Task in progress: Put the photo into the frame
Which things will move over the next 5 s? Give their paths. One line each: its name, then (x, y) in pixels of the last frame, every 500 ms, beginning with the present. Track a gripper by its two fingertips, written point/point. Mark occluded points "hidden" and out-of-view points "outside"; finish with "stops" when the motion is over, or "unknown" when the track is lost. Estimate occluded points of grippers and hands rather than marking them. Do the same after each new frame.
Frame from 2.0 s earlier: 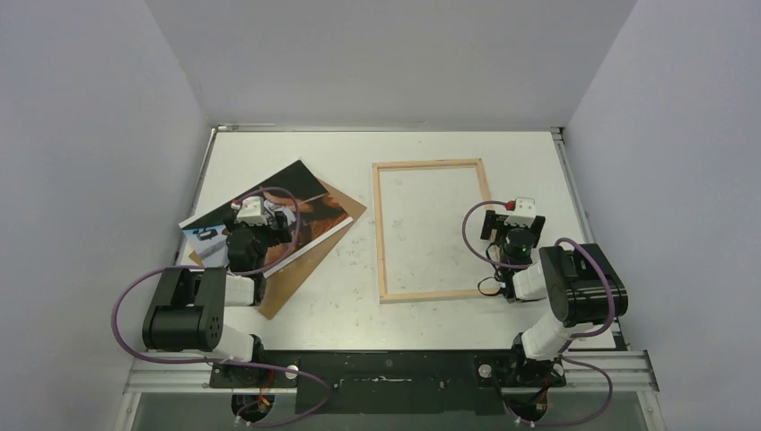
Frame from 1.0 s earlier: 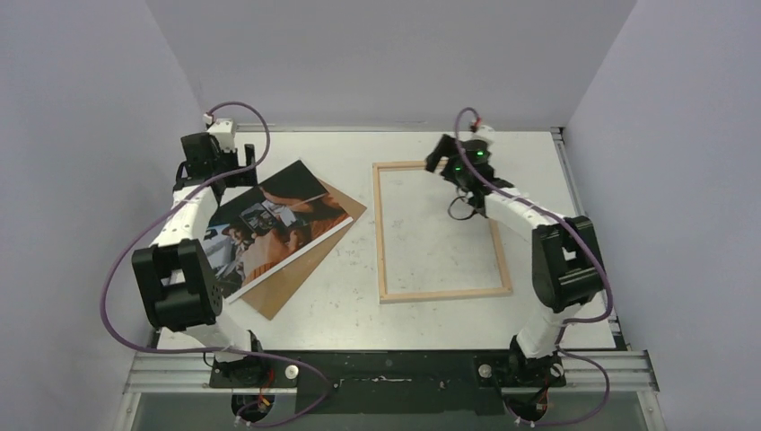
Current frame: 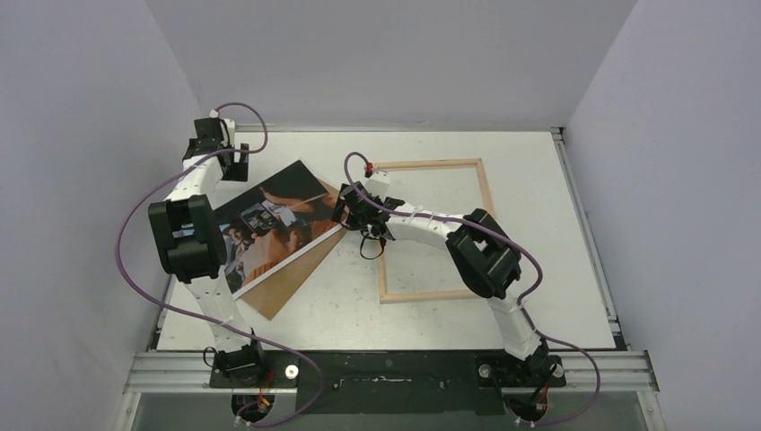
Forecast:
robot's left gripper: (204, 175)/(238, 178) (206, 187)/(237, 189) (213, 194)/(238, 196) (215, 195)/(239, 196) (215, 195)/(239, 197) (215, 195)/(239, 197) (216, 196)/(239, 199) (218, 197)/(239, 201) (218, 198)/(238, 202) (218, 199)/(238, 203) (223, 204)/(247, 208)
robot's right gripper: (339, 214)/(370, 222) (344, 212)/(374, 221) (338, 204)/(367, 215) (334, 202)/(360, 216) (330, 189)/(355, 204) (337, 186)/(350, 196) (337, 185)/(346, 194) (347, 173)/(352, 179) (344, 172)/(347, 176) (344, 170)/(345, 172) (344, 168)/(345, 169)

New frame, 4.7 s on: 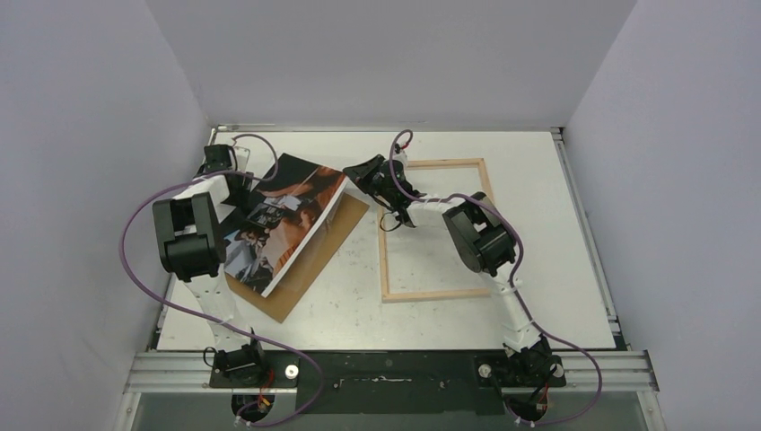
printed photo: (272, 220) (276, 233) (279, 240) (279, 239) (279, 237) (278, 234) (275, 231) (272, 228) (280, 232) stops
clear plastic sheet: (281, 221) (285, 231) (290, 236) (290, 234) (290, 232) (292, 229) (299, 218) (306, 207) (337, 182) (356, 181) (376, 182)
robot's left gripper: (219, 200)/(239, 204) (232, 212)/(255, 217) (236, 210)/(256, 218) (237, 206)/(254, 216) (236, 206)/(253, 215) (234, 208)/(251, 217) (223, 193)/(249, 203) (231, 211)/(255, 221) (239, 207)/(268, 219) (289, 171)/(314, 181) (309, 176)/(324, 188)
robot's right gripper: (344, 170)/(345, 171) (348, 180)/(349, 181) (357, 201)/(363, 205) (359, 201)/(362, 204) (359, 194)/(361, 195) (356, 183)/(357, 184) (355, 157)/(356, 157) (365, 140)/(366, 141) (408, 100)/(410, 100) (425, 101)/(427, 102) (440, 93)/(442, 94)

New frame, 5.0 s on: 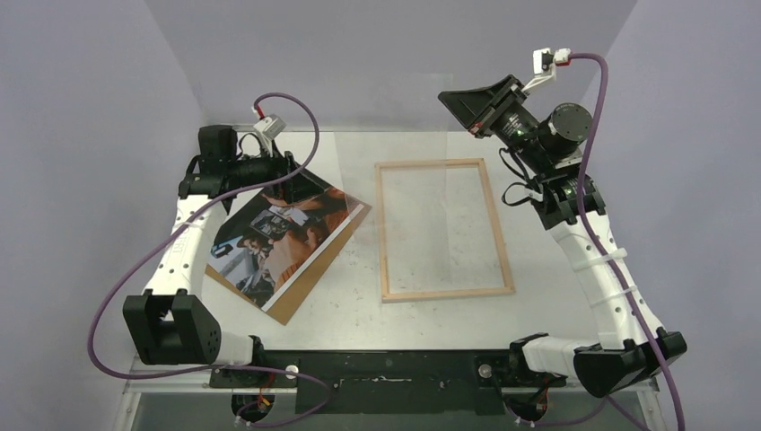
clear plastic sheet: (378, 182) (376, 182) (379, 187) (383, 193) (382, 203) (366, 220) (355, 216) (348, 208) (342, 203) (343, 202) (376, 192)
robot's left gripper: (309, 176)/(324, 189) (311, 173)/(326, 185) (318, 176)/(323, 186) (314, 175)/(315, 177) (318, 177)/(318, 177) (318, 171)/(318, 171) (316, 167)/(316, 167) (313, 159)/(313, 159) (306, 153)/(306, 153) (293, 149)/(293, 148) (304, 162)/(314, 156)
robot's right gripper: (441, 94)/(443, 94) (438, 93)/(438, 94) (437, 94)/(437, 95) (451, 104)/(451, 106) (448, 138)/(450, 143) (435, 172)/(439, 185) (410, 218)/(420, 235) (388, 237)/(393, 252) (385, 226)/(386, 236) (392, 217)/(392, 219) (417, 184)/(417, 185)

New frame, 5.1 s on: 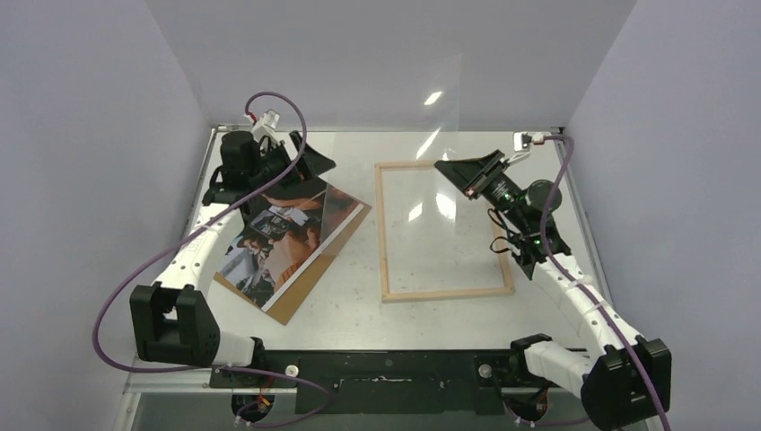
printed photo: (288, 236) (288, 236) (276, 230) (274, 230) (263, 233) (257, 236) (261, 236) (264, 236) (257, 233) stops
brown backing board: (291, 240) (291, 240) (284, 238) (283, 238) (272, 239) (266, 240) stops
clear plastic sheet: (391, 187) (441, 194) (467, 202) (462, 202) (448, 206) (428, 210) (409, 212) (390, 214) (393, 218) (393, 223) (391, 231)
wooden picture frame: (438, 227) (438, 227) (438, 227) (433, 227) (416, 230) (404, 232) (402, 232) (400, 232) (399, 232) (396, 233) (391, 235)
robot's left gripper: (313, 171)/(333, 162) (345, 200)/(372, 198) (374, 229)/(394, 234) (370, 230)/(384, 235) (348, 225)/(361, 232) (334, 230)/(351, 236) (316, 219)/(330, 217) (304, 223)/(317, 222) (317, 234)/(327, 235) (325, 238)/(334, 239) (327, 237)/(333, 238)
robot's right gripper: (438, 162)/(438, 163) (494, 144)/(496, 145) (512, 176)/(515, 177) (508, 176)/(510, 177) (496, 180)/(498, 181) (483, 184)/(485, 185) (431, 184)/(433, 185) (412, 194)/(413, 195) (425, 199)/(427, 200) (428, 208)/(430, 209) (431, 221)/(432, 222)

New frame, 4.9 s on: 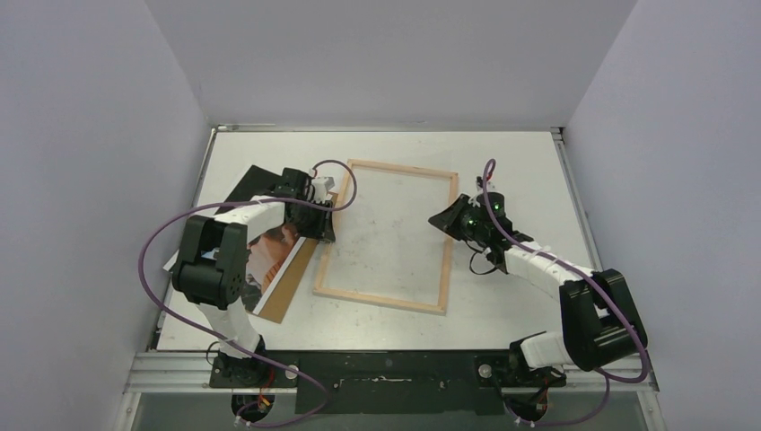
clear plastic sheet: (391, 231) (391, 233) (391, 233) (390, 232) (391, 232) (392, 229) (393, 220) (393, 214) (390, 219) (390, 223) (393, 226)
robot's right gripper: (430, 220)/(432, 221) (431, 225)/(432, 226) (430, 223)/(431, 224) (426, 218)/(427, 219) (427, 217)/(428, 218) (425, 210)/(425, 211) (425, 201)/(426, 202) (419, 176)/(420, 178) (415, 189)/(416, 190) (420, 207)/(422, 208) (424, 210)/(424, 212)

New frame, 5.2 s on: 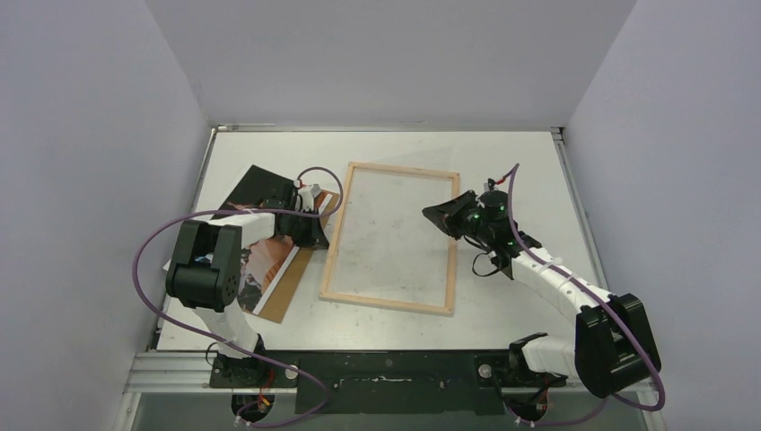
robot's right gripper: (424, 211)/(424, 213) (421, 209)/(422, 211) (423, 208)/(424, 210) (421, 204)/(422, 206) (424, 211)/(426, 213) (428, 214)/(429, 216) (428, 220)/(429, 221) (432, 221)/(433, 222) (433, 225)/(434, 226) (433, 221)/(435, 222) (434, 216)/(436, 217)

